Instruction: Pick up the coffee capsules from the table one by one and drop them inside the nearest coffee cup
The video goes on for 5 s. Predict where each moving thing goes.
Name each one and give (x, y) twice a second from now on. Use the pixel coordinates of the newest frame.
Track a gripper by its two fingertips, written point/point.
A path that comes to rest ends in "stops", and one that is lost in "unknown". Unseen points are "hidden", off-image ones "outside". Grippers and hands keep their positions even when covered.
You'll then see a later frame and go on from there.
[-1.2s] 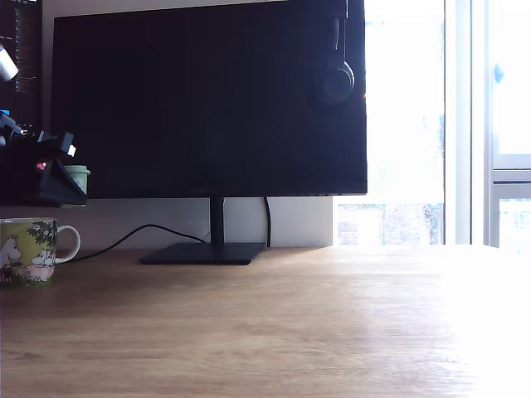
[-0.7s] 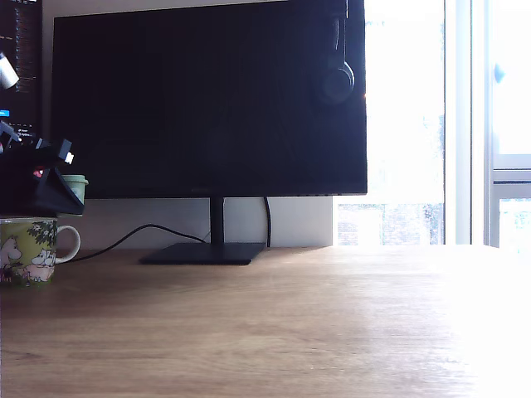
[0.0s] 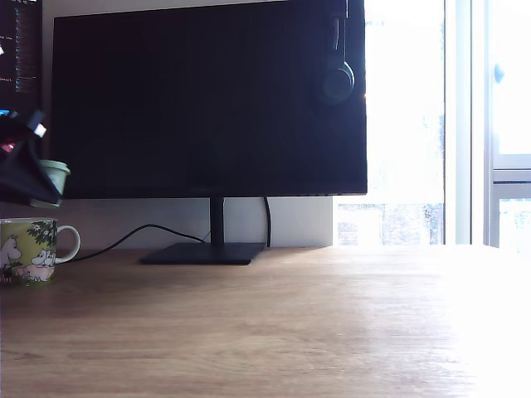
pale green coffee capsule: (50, 183) (33, 176) (15, 170) (5, 167) (19, 183) (15, 199) (14, 200) hidden hidden hidden hidden
gripper: (31, 198)/(47, 195) outside outside outside/(11, 171) (5, 199)/(22, 196) outside/(17, 210) outside/(16, 211) outside/(23, 210) outside/(37, 206) (13, 181)/(34, 175) (29, 72)/(30, 72)

